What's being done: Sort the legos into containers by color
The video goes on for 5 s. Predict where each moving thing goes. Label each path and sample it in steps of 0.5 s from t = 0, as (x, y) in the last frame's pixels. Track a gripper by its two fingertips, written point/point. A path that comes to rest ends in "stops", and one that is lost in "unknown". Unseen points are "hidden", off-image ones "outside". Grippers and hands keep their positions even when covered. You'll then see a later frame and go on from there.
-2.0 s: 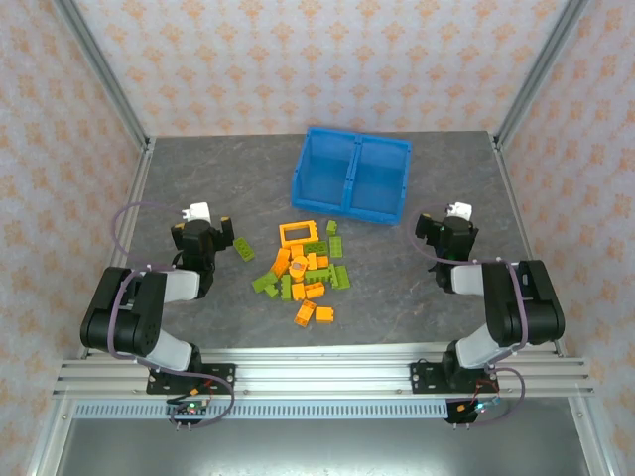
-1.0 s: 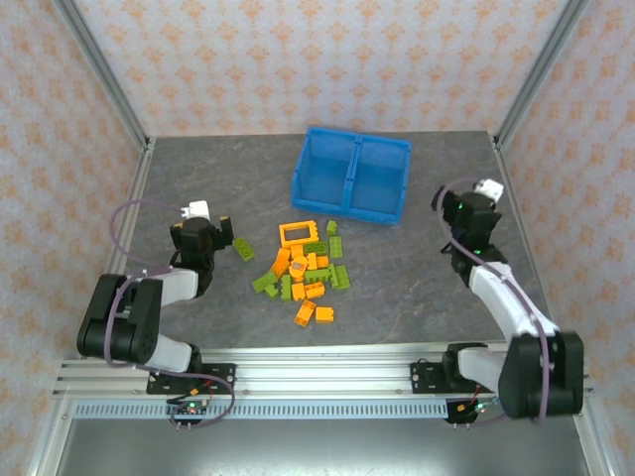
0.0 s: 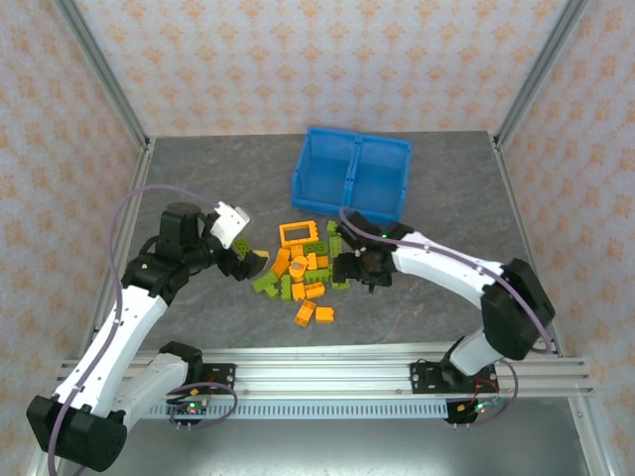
long green brick: (333, 276) (333, 276) hidden hidden hidden (338, 283) (338, 278) (338, 272) hidden (374, 174) (379, 188)
long green brick: (342, 277) (342, 277) (350, 277) hidden hidden hidden hidden (355, 275) stops
robot's left gripper: (240, 225)/(266, 252) (241, 236)/(266, 264) (242, 236)/(266, 264) (242, 236)/(266, 264) (241, 235)/(266, 263) (242, 236)/(266, 264) (242, 236)/(266, 264) (242, 236)/(266, 264) (249, 238)/(272, 268) (255, 240)/(276, 271) (256, 240)/(277, 270)
robot's right gripper: (342, 277)/(373, 279) (333, 277)/(345, 275) (330, 277)/(341, 275) (326, 275)/(340, 273) (321, 274)/(334, 273) (329, 278)/(344, 277) (330, 287)/(347, 285) (335, 276)/(344, 275) (362, 161)/(371, 162) (369, 161)/(379, 162) (371, 163)/(386, 166)

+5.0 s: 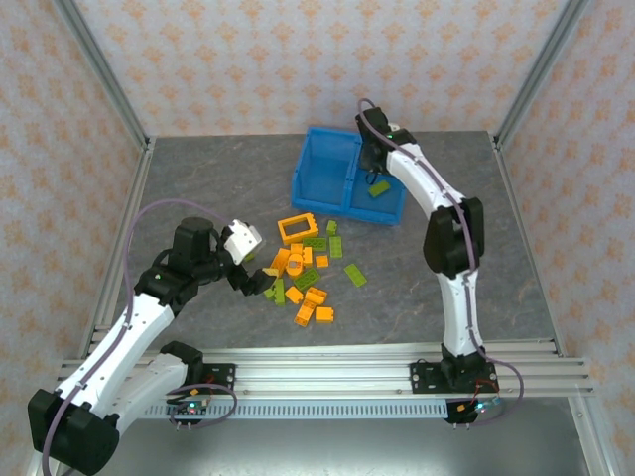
long green brick: (355, 275) (355, 275) (355, 275) hidden hidden hidden hidden (369, 185) stops
orange window frame piece: (298, 228) (298, 228) (298, 228) (298, 228) (298, 228) (298, 228) (298, 228) (298, 228) (298, 228) (296, 230) (290, 205)
robot's left gripper: (256, 240)/(277, 270) (258, 239)/(278, 270) (259, 240)/(279, 272) (258, 239)/(279, 271) (256, 239)/(277, 271) (250, 236)/(273, 268) (238, 229)/(267, 255) (229, 214)/(264, 219) (254, 224)/(278, 219) (272, 236)/(284, 231) (270, 225)/(273, 225)
robot's right gripper: (371, 163)/(386, 166) (366, 235)/(389, 234) (352, 283)/(376, 276) (355, 276)/(364, 274) (371, 202)/(381, 203) (377, 171)/(386, 175) (368, 172)/(382, 178) (381, 180)/(404, 191) (393, 226)/(426, 242) (398, 242)/(432, 258) (398, 242)/(432, 259)

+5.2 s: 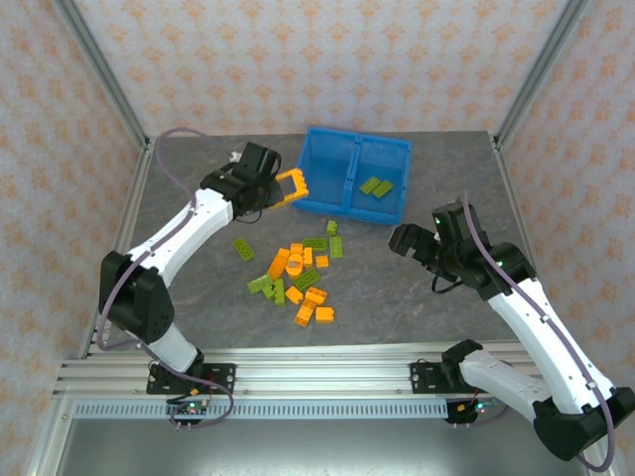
orange window frame piece: (287, 188) (322, 147) (332, 156) (329, 170) (327, 178) stops
long green brick: (315, 244) (315, 244) (315, 244) (315, 244) (315, 244) (310, 239) (306, 235) (303, 231) (301, 227) stops
robot's left gripper: (267, 196)/(269, 195) (295, 145)/(297, 145) (307, 147)/(314, 147) (304, 146)/(321, 146) (262, 150)/(293, 153) (226, 234)/(262, 253) (224, 233)/(259, 251) (226, 232)/(261, 250) (236, 237)/(267, 263) stops
robot's right gripper: (397, 241)/(431, 258) (399, 242)/(433, 260) (403, 248)/(437, 266) (402, 247)/(435, 266) (350, 253)/(385, 260) (332, 247)/(353, 249) (328, 249)/(347, 250) (341, 253)/(351, 254) (369, 191)/(381, 194) (374, 163)/(385, 166) (369, 164)/(384, 168)

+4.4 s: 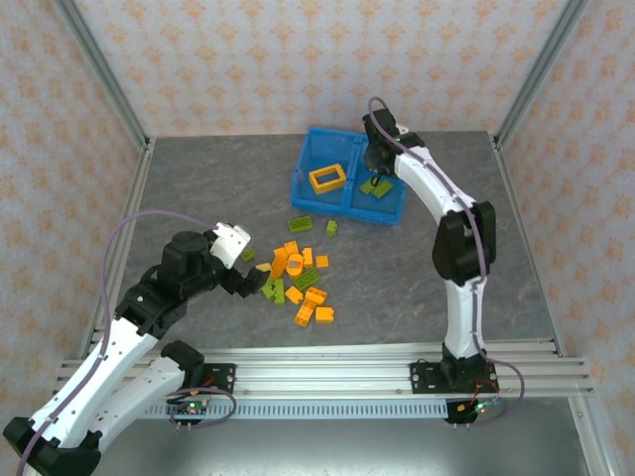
long green brick: (300, 224) (300, 224) (300, 224) hidden hidden hidden hidden hidden (302, 221) (302, 223) (334, 189)
robot's left gripper: (237, 237)/(267, 264) (238, 238)/(268, 266) (244, 236)/(275, 257) (274, 221)/(306, 231) (286, 220)/(316, 230) (285, 222)/(312, 229) (288, 225)/(306, 230) (282, 215)/(309, 224) (290, 225)/(307, 234) (296, 228)/(305, 233) (317, 201)/(326, 205)
robot's right gripper: (377, 163)/(388, 166) (368, 164)/(383, 168) (390, 170)/(410, 178) (406, 205)/(434, 222) (400, 188)/(436, 207) (397, 185)/(433, 203) (398, 190)/(434, 207) (397, 190)/(434, 207) (399, 192)/(435, 209) stops

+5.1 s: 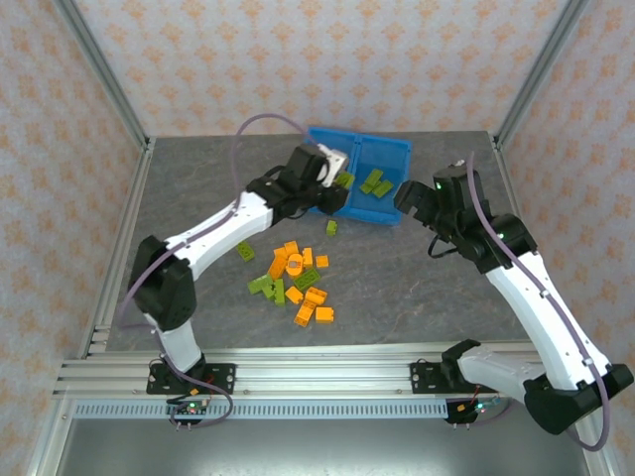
long green brick: (342, 180) hidden hidden hidden hidden hidden hidden (383, 201) stops
small green brick: (331, 228) (331, 228) (331, 228) (331, 228) (331, 228) hidden hidden hidden (372, 189) stops
robot's left gripper: (333, 190)/(343, 195) (367, 186)/(378, 190) (365, 174)/(383, 180) (281, 170)/(307, 183) (237, 228)/(270, 253) (238, 230)/(270, 257) (233, 228)/(266, 254) (228, 226)/(262, 251) (223, 226)/(259, 247) (207, 240)/(242, 229) (231, 251)/(255, 239)
robot's right gripper: (406, 194)/(442, 212) (418, 203)/(452, 224) (416, 207)/(450, 226) (343, 223)/(374, 234) (326, 223)/(347, 229) (333, 228)/(340, 229) (369, 181)/(375, 183) (376, 180)/(384, 182) (374, 171)/(388, 175) (407, 169)/(442, 187) (405, 182)/(442, 197)

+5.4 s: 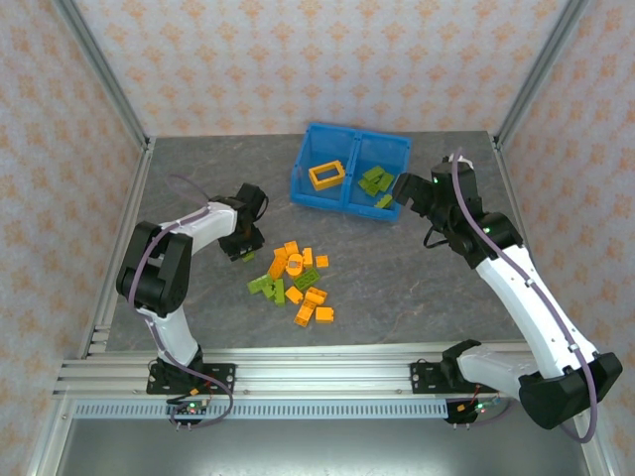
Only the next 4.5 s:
long green brick: (243, 249) hidden hidden hidden (372, 196) (372, 196) (372, 196) (372, 196) (372, 196) hidden
robot's left gripper: (238, 255)/(250, 249) (249, 208)/(258, 203) (358, 165)/(369, 164) (375, 180)/(386, 182) (371, 171)/(393, 173) (282, 137)/(314, 141) (227, 216)/(266, 231) (225, 222)/(263, 237) stops
robot's right gripper: (405, 183)/(441, 199) (404, 183)/(440, 198) (410, 182)/(446, 199) (418, 190)/(453, 208) (418, 193)/(453, 211) (352, 233)/(385, 239) (324, 263)/(346, 263) (314, 259)/(332, 259) (324, 259)/(335, 259) (329, 184)/(340, 186)

